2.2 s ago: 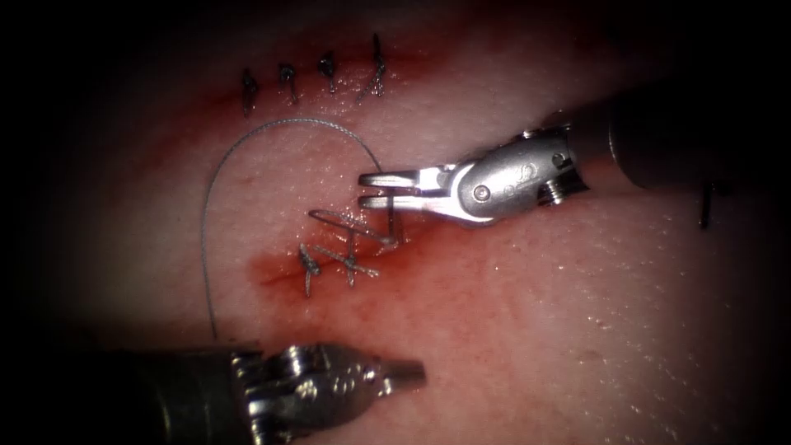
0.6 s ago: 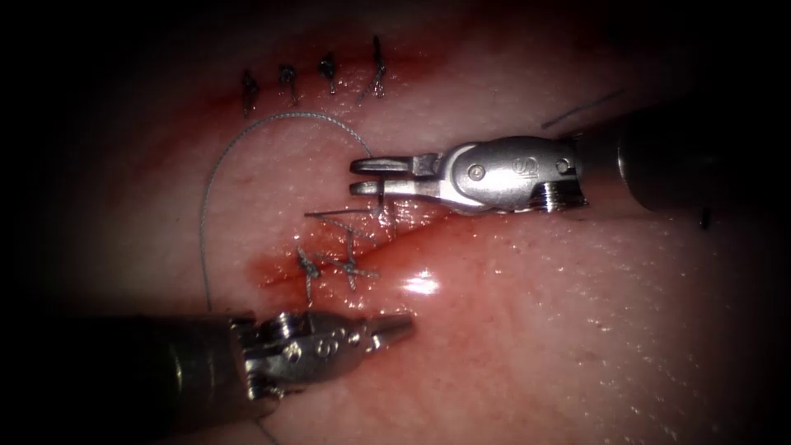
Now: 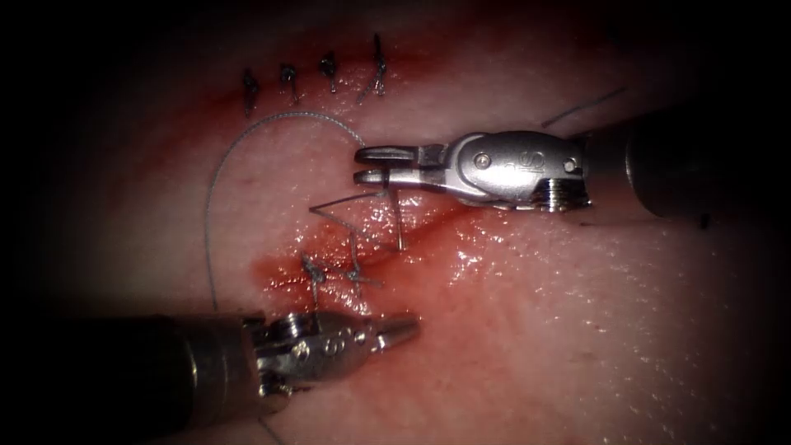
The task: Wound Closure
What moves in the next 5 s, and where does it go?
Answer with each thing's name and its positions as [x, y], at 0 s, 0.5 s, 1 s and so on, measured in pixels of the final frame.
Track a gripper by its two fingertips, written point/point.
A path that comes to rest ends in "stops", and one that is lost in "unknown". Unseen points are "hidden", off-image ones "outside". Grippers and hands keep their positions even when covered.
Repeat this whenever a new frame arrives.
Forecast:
curved suture needle: [395, 222] [393, 221] [392, 222] [386, 227] [374, 242] [391, 242] [408, 241] [416, 235] [417, 239] [416, 250] [415, 261]
left gripper: [417, 323]/[418, 333] [414, 326]/[415, 337] [417, 330]/[418, 340] [413, 339]/[414, 349] [409, 344]/[410, 354] [389, 328]/[397, 355] [370, 312]/[383, 357] [386, 292]/[400, 336] [400, 290]/[410, 327] [405, 302]/[411, 331] [410, 314]/[412, 335]
right gripper: [356, 156]/[355, 178] [349, 153]/[347, 174] [347, 162]/[345, 182] [345, 179]/[344, 195] [336, 220]/[336, 234] [364, 202]/[368, 231] [391, 184]/[400, 228] [418, 166]/[428, 213] [440, 157]/[451, 206] [459, 156]/[472, 204] [477, 154]/[492, 203]

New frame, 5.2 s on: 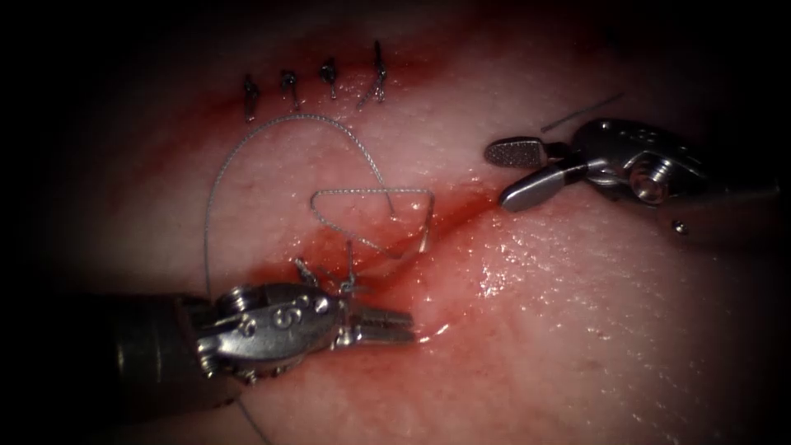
curved suture needle: [414, 266] [396, 308] [401, 384] [342, 408] [320, 410] [286, 396] [267, 375] [221, 362] [134, 357] hidden hidden
grey suture thread: [288, 221] [278, 230] [277, 235] [277, 245] [279, 259] [276, 261] [274, 260] [283, 259] [306, 251] [312, 253] [310, 257]
left gripper: [412, 319]/[413, 336] [407, 357]/[406, 375] [378, 422]/[372, 438] outside outside outside outside outside outside outside outside
right gripper: [484, 153]/[501, 203] [468, 170]/[486, 225] [449, 205]/[471, 269] [403, 226]/[425, 296] [372, 247]/[393, 317] [379, 258]/[395, 313] [381, 283]/[387, 310] [362, 333]/[366, 346] [315, 400]/[323, 417] [364, 359]/[379, 423] [404, 279]/[419, 363]

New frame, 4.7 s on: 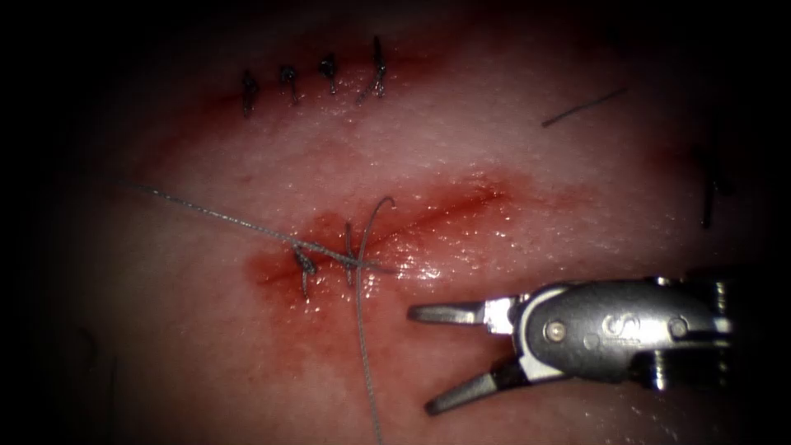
curved suture needle: hidden hidden hidden [118, 301] [163, 300] [153, 288] [150, 285] [147, 283] [145, 281] stops
grey suture thread: [310, 257] [310, 257] [309, 262] [318, 321] [315, 345] [315, 340] [312, 338] [310, 337] [313, 332] [325, 323] [335, 314]
left gripper: outside outside outside [104, 399]/[111, 421] [149, 406]/[157, 429] [137, 392]/[144, 416] [135, 389]/[143, 412] [132, 386]/[142, 409] [130, 384]/[140, 406] [127, 381]/[138, 404] [125, 379]/[136, 402]
right gripper: [409, 313]/[428, 408] [400, 257]/[414, 333] [365, 286]/[366, 298] [377, 386]/[377, 399] outside [387, 357]/[399, 434] [385, 354]/[393, 406] [383, 350]/[387, 378] [390, 345]/[396, 370] [409, 336]/[426, 393] [464, 327]/[490, 413]

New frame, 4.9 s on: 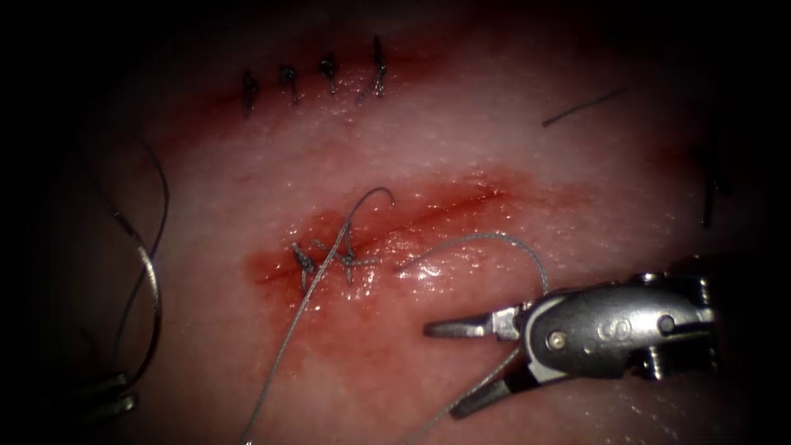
curved suture needle: [141, 279] hidden hidden [71, 261] [77, 261] [85, 263] [100, 258] [143, 241] [147, 243] [155, 235] [162, 224]
grey suture thread: [334, 315] [341, 309] [346, 309] [349, 309] [366, 295] [398, 268] [395, 282] [373, 298] [356, 302] [332, 301] [307, 298]
left gripper: [125, 379]/[136, 402] outside outside [68, 332]/[78, 352] [72, 335]/[83, 356] [82, 340]/[93, 361] [97, 336]/[109, 357] [148, 313]/[159, 331] [156, 313]/[166, 331] [167, 294]/[173, 309] [178, 271]/[180, 281]
right gripper: [425, 329]/[451, 412] [622, 318]/[645, 417] [474, 262]/[491, 345] [360, 259]/[371, 315] [372, 325]/[374, 346] [377, 443]/[379, 443] outside [497, 176]/[496, 263] [407, 123]/[386, 176] [390, 104]/[369, 160] [391, 94]/[374, 163]

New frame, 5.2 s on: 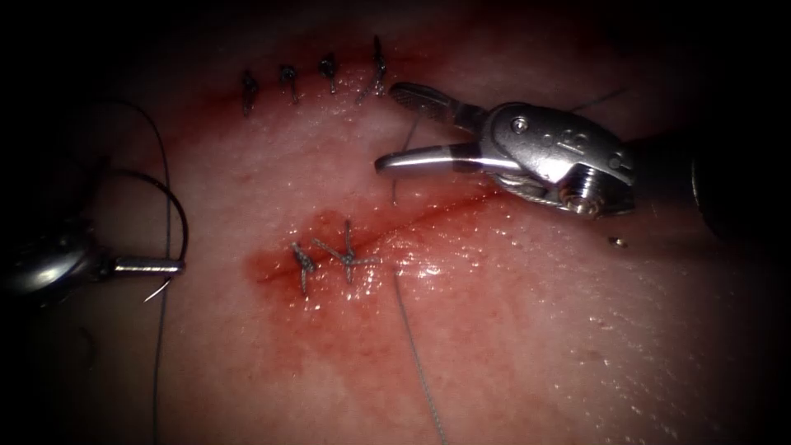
grey suture thread: [297, 297] [295, 292] [294, 290] [294, 290] [294, 290] [290, 290] [284, 290] [280, 290] [286, 287] [293, 283] [301, 279]
left gripper: [183, 262]/[183, 269] [179, 270]/[255, 374] [371, 312]/[405, 403] [470, 362]/[469, 431] outside [463, 435]/[467, 443] [449, 418]/[452, 428] [424, 389]/[425, 399] [424, 378]/[422, 405] [430, 371]/[425, 419] [436, 364]/[428, 433]
right gripper: [392, 90]/[376, 164] [524, 104]/[516, 191] [543, 115]/[538, 203] [534, 121]/[528, 209] [529, 124]/[523, 211] [507, 143]/[502, 234] [442, 183]/[449, 275] [359, 231]/[384, 317] [353, 226]/[374, 291] [366, 206]/[379, 249] [379, 187]/[383, 207]

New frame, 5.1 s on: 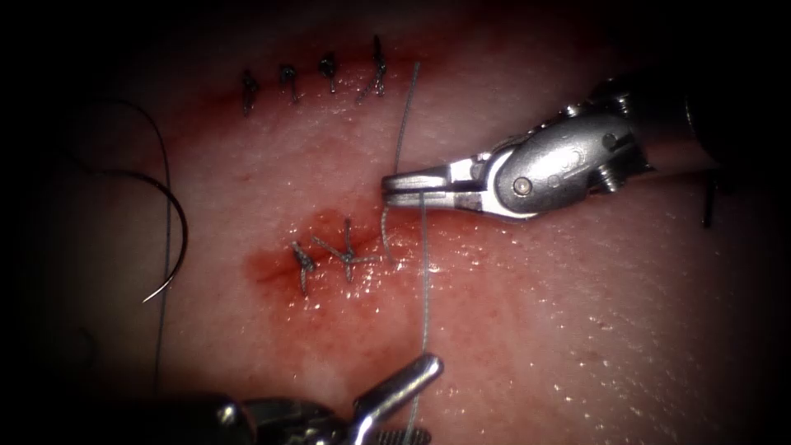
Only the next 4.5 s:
grey suture thread: [303, 278] [309, 271] [315, 265] [304, 267] [278, 245] [256, 229] [255, 227] [274, 223] [295, 237] [314, 247]
left gripper: [438, 362]/[429, 436] [438, 373]/[429, 433] [438, 384]/[430, 429] [398, 384]/[397, 405] [271, 345]/[275, 359] [173, 321]/[178, 337] [173, 318]/[178, 333] [230, 265]/[236, 281] [312, 261]/[317, 276] [370, 276]/[373, 292]
right gripper: [382, 183]/[384, 199] [395, 154]/[397, 169] [408, 125]/[409, 140] [412, 138]/[414, 153] [418, 168]/[431, 225] [440, 151]/[455, 244] [402, 131]/[405, 160] [347, 157]/[348, 171] [303, 170]/[304, 185] [267, 172]/[268, 187]

